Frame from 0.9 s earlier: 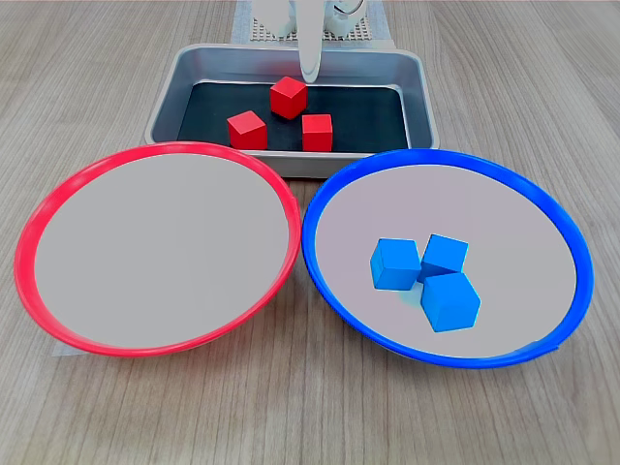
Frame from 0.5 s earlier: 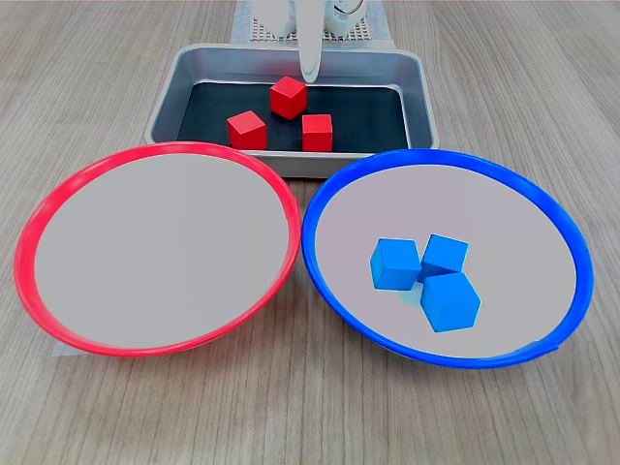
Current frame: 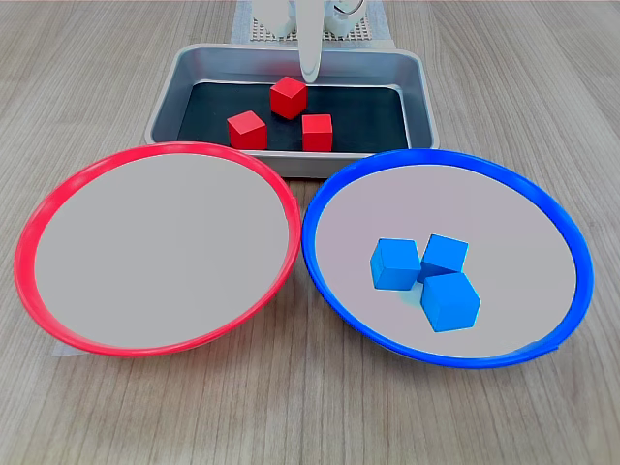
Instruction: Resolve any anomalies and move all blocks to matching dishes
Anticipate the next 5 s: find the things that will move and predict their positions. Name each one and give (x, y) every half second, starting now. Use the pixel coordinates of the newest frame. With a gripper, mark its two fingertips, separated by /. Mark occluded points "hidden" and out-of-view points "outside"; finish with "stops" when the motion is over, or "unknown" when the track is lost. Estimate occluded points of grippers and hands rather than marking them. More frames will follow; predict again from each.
red cube: (289, 98) (289, 98) (289, 98) (289, 98) (289, 98) (283, 87) (217, 162) (191, 242) (196, 269) stops
red cube: (317, 133) (317, 133) (317, 133) (317, 133) (317, 133) (317, 133) (317, 133) (317, 133) (317, 133) (318, 132) (305, 107)
white gripper: (309, 76)/(310, 81) (309, 76)/(310, 81) (282, 48)/(290, 52) (263, 70)/(297, 80) (267, 93)/(309, 104) (268, 85)/(303, 99) (208, 154)/(237, 178) (210, 131)/(243, 153) (286, 76)/(313, 97) (309, 114)/(324, 145) (303, 90)/(317, 119)

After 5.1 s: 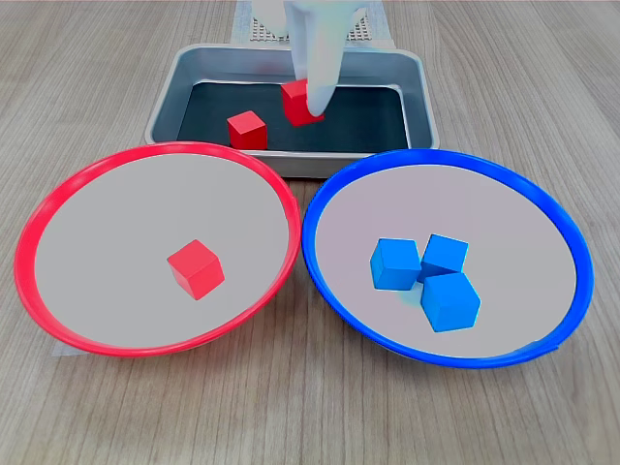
red cube: (302, 102) (166, 191) (147, 265) (155, 263) stops
red cube: (247, 132) (247, 132) (247, 132) (247, 132) (247, 132) (256, 109) (224, 170) (207, 228) (204, 238) stops
white gripper: (302, 85)/(316, 114) (172, 176)/(176, 209) (184, 145)/(195, 174) (219, 111)/(253, 130) (233, 118)/(274, 143) (240, 105)/(268, 130) (216, 158)/(213, 190) (202, 149)/(200, 178) (268, 36)/(273, 55) (314, 71)/(315, 77) (311, 74)/(312, 81)

